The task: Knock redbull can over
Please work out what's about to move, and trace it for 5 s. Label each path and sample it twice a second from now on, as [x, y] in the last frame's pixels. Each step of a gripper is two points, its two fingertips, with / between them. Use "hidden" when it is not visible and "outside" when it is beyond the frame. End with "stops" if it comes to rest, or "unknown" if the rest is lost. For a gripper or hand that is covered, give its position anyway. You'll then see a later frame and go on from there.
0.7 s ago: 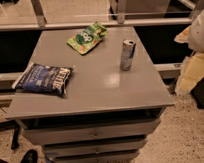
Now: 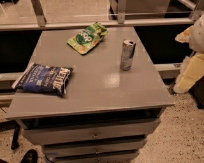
silver and blue Red Bull can: [128, 54] [128, 54] [128, 54] [128, 54] [128, 54] [128, 54] [117, 55] [101, 57] [95, 55] [94, 53] [94, 53]
robot gripper: [177, 91]/[176, 39] [168, 84]/[175, 38] [156, 78]/[169, 40] [143, 73]/[158, 43] [131, 71]/[145, 44] [120, 68]/[132, 46] [111, 67]/[123, 45] [104, 66]/[116, 42] [109, 66]/[121, 40] [127, 67]/[135, 37] [154, 67]/[158, 31]

